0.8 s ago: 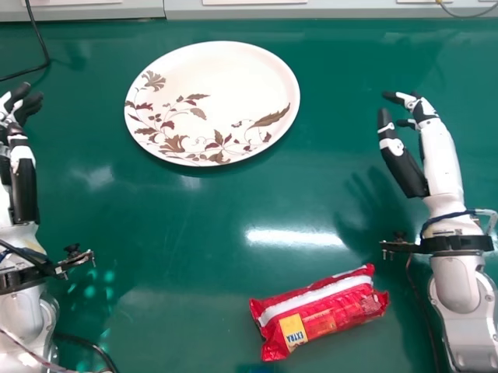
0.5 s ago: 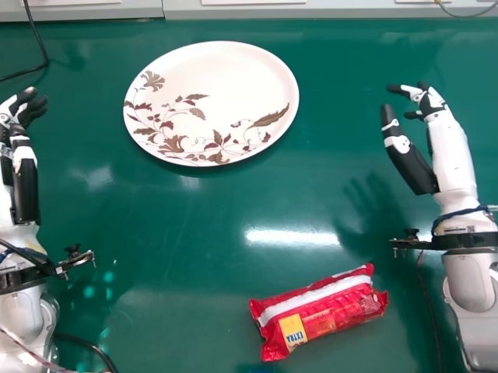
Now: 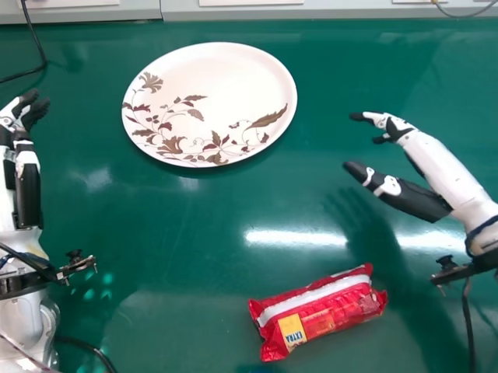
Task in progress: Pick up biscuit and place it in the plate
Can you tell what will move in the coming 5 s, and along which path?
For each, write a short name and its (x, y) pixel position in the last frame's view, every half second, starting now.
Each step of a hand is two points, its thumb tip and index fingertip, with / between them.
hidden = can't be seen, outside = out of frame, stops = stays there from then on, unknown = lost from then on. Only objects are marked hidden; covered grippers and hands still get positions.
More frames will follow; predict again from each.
red biscuit packet: (317, 312) (317, 312) (317, 312) (317, 312) (317, 312) (316, 307) (316, 297) (315, 287) (317, 268) (308, 199) (250, 95)
left robot hand: (21, 131)/(35, 92) (25, 139)/(39, 102) (27, 139)/(42, 103) (28, 138)/(44, 104) (28, 138)/(42, 104) (27, 137)/(40, 102) (25, 135)/(37, 99) (23, 132)/(34, 95) (21, 131)/(32, 95) (23, 129)/(34, 92) (30, 124)/(44, 87)
right robot hand: (345, 165)/(350, 116) (317, 274)/(309, 203) (326, 313)/(305, 235) (330, 343)/(301, 260) (316, 341)/(293, 261) (308, 329)/(292, 261) (304, 311)/(297, 260) (300, 292)/(302, 259) (300, 268)/(308, 243) (290, 199)/(299, 171) (233, 86)/(246, 64)

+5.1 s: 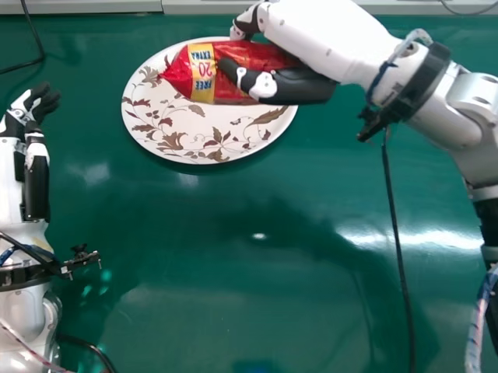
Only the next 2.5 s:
red biscuit packet: (237, 73) (221, 72) (209, 71) (211, 86) (211, 91) (211, 91)
left robot hand: (32, 123)/(47, 85) (34, 121)/(52, 85) (37, 120)/(57, 85) (38, 120)/(55, 83) (38, 119)/(55, 82) (41, 121)/(64, 90)
right robot hand: (219, 62)/(233, 41) (204, 62)/(220, 44) (192, 61)/(211, 45) (197, 71)/(211, 21) (226, 16)/(235, 3) (342, 0)/(347, 0)

